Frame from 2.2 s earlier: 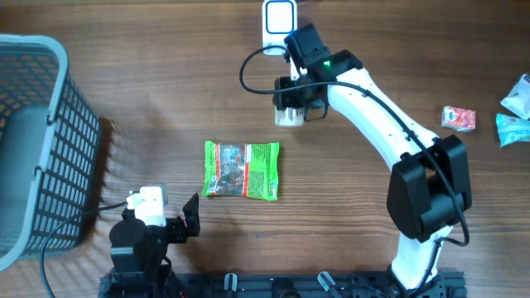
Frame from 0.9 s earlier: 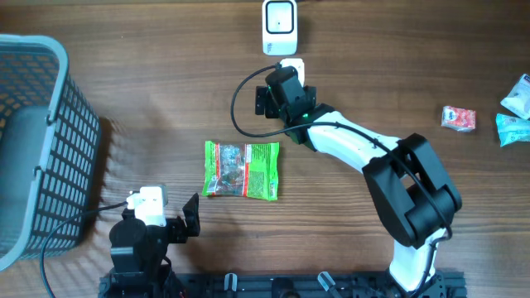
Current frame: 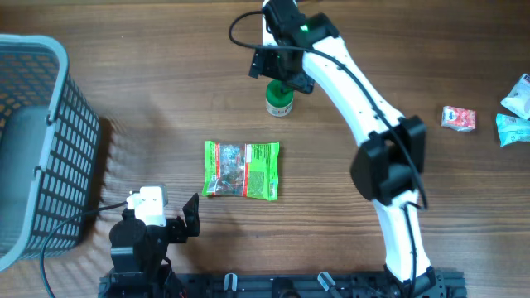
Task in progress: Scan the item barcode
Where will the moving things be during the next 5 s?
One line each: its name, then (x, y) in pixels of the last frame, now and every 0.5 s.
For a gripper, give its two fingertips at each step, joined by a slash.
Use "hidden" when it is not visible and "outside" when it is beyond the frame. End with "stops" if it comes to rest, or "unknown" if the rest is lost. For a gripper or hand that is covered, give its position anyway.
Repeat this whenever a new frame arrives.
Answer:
small jar with green lid: (279, 99) (285, 97) (277, 98) (277, 98) (276, 100) (269, 112) (247, 125) hidden hidden hidden hidden
robot's right gripper: (256, 73)/(293, 85) (262, 74)/(298, 87) (265, 78)/(303, 90) (267, 81)/(301, 96) (261, 98)/(288, 109) (261, 118)/(284, 123) (228, 105)/(253, 108) (233, 120)/(263, 117) (252, 1)/outside outside (276, 10)/(301, 8)

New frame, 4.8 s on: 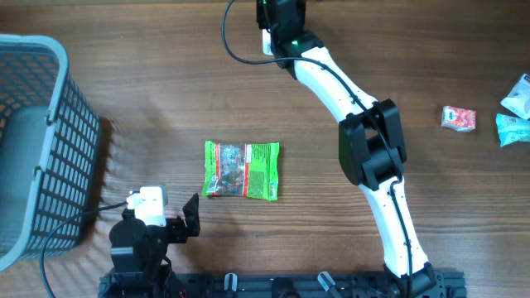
green candy bag: (241, 171) (241, 171) (241, 171) (241, 171) (241, 171) (241, 171) (244, 167) (259, 152) (270, 133) (288, 122) (294, 143)
robot's right gripper: outside outside (465, 80)/(484, 96) (490, 62)/(522, 91) (309, 81)/(346, 69) (243, 169)/(264, 138) (250, 165)/(256, 156) (271, 153)/(273, 154) (275, 139)/(275, 140) (299, 127)/(302, 128) (273, 138)/(310, 125)

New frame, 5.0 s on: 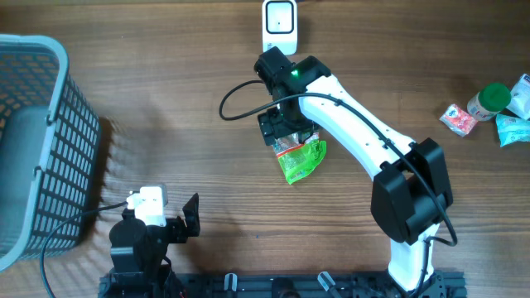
green candy bag: (294, 143) (294, 143) (285, 151) (267, 150) (258, 117) (261, 100) (306, 53) (324, 25) (306, 23) (296, 26) (294, 35)
robot's right gripper: (273, 138)/(310, 125) (294, 125)/(325, 117) (281, 139)/(299, 137) (277, 152)/(277, 152) (267, 109)/(267, 109) (260, 90)/(260, 89) (321, 60)/(322, 59) outside outside (293, 14)/(293, 13) (295, 19)/(295, 18)

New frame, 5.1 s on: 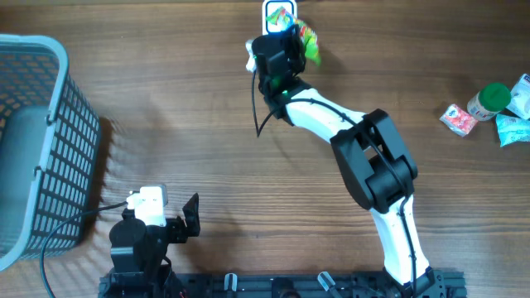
green candy bag: (294, 36) (287, 71) (269, 91) (344, 114) (425, 136) (495, 156) stops
robot's right gripper: (294, 29)/(294, 28) (278, 75)/(277, 74) (257, 87)/(257, 86) (375, 70)/(376, 70) (528, 131)/(528, 132) (491, 58)/(517, 84) (436, 130)/(482, 115) (376, 220)/(433, 166) (390, 162)/(440, 141) (390, 148)/(422, 153) (389, 148)/(421, 154)

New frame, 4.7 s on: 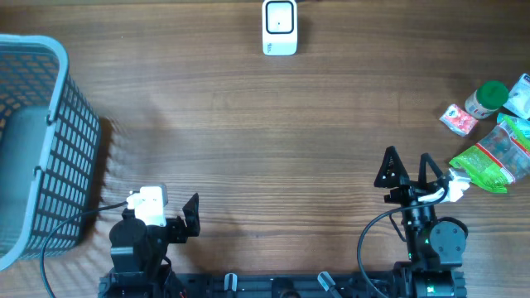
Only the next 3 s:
robot's left gripper: (156, 196)/(196, 196) (156, 196)/(196, 196) (141, 161)/(186, 164) (143, 160)/(186, 161) (140, 158)/(184, 158) stops

